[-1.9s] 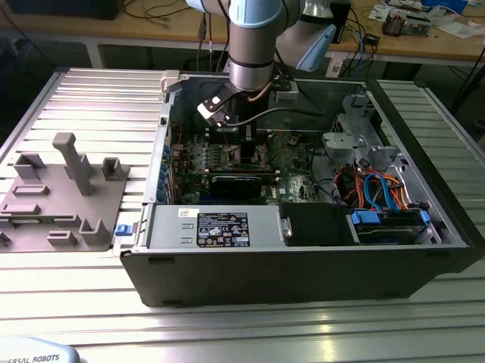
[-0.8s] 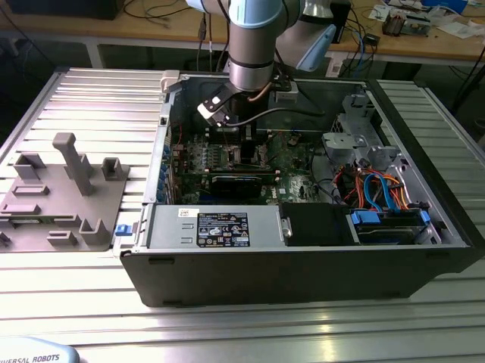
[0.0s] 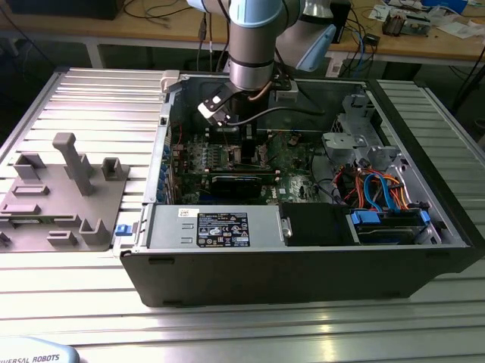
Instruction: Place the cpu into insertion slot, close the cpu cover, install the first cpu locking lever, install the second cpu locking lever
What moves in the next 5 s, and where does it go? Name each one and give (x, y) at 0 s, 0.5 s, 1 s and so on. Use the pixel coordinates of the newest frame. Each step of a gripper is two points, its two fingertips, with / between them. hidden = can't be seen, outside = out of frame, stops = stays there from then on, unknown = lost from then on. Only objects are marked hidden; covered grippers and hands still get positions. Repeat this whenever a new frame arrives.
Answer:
gripper: (247, 163)/(246, 147) (247, 162)/(246, 147) (247, 158)/(246, 143) (247, 156)/(246, 140) (247, 152)/(247, 141) (247, 147)/(247, 142) (248, 140)/(248, 140) (249, 132)/(249, 132) (249, 133)/(249, 132) (250, 130)/(250, 130) (250, 126)/(250, 126)

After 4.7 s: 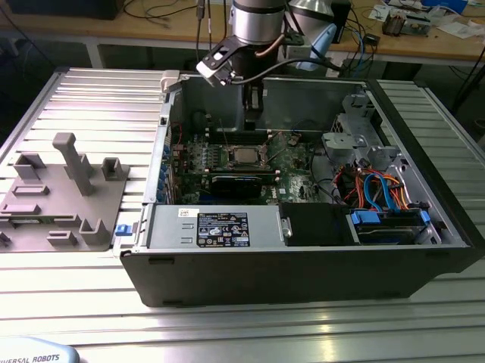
gripper: (250, 128)/(250, 128) (251, 124)/(251, 123) (251, 120)/(251, 120) (251, 118)/(251, 118) (251, 118)/(251, 118) (251, 118)/(251, 118) (254, 118)/(254, 118) (260, 119)/(260, 119) (265, 120)/(265, 120) (271, 123)/(271, 123) (273, 126)/(273, 126)

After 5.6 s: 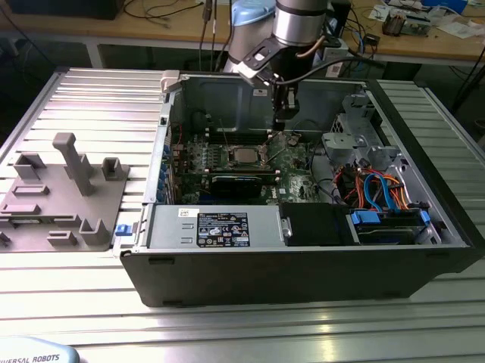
metal cpu socket cover: (276, 147) (276, 147) (276, 147) (276, 147) (276, 147) (276, 147) (275, 146) (270, 145) (264, 144) (255, 146) (248, 152)
gripper: (279, 128)/(279, 128) (283, 130)/(283, 130) (290, 132)/(289, 132) (294, 134)/(294, 134) (295, 137)/(295, 137) (294, 140)/(294, 140) (292, 140)/(292, 140) (283, 140)/(283, 140) (274, 140)/(274, 140) (267, 140)/(267, 140) (260, 141)/(260, 141)

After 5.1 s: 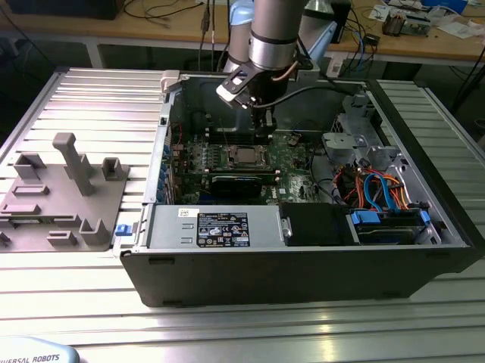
gripper: (258, 142)/(258, 142) (251, 144)/(251, 144) (248, 147)/(248, 147) (245, 149)/(244, 149) (240, 152)/(240, 152) (239, 154)/(239, 154) (243, 154)/(243, 154) (247, 154)/(247, 153) (250, 150)/(250, 150) (252, 147)/(252, 147) (252, 143)/(252, 143)

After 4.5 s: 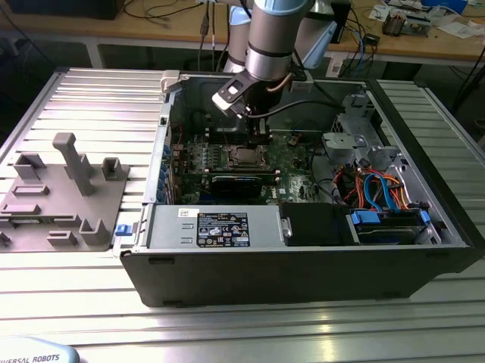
gripper: (252, 147)/(252, 147) (252, 143)/(252, 143) (252, 138)/(252, 137) (253, 135)/(252, 135) (253, 138)/(253, 138) stops

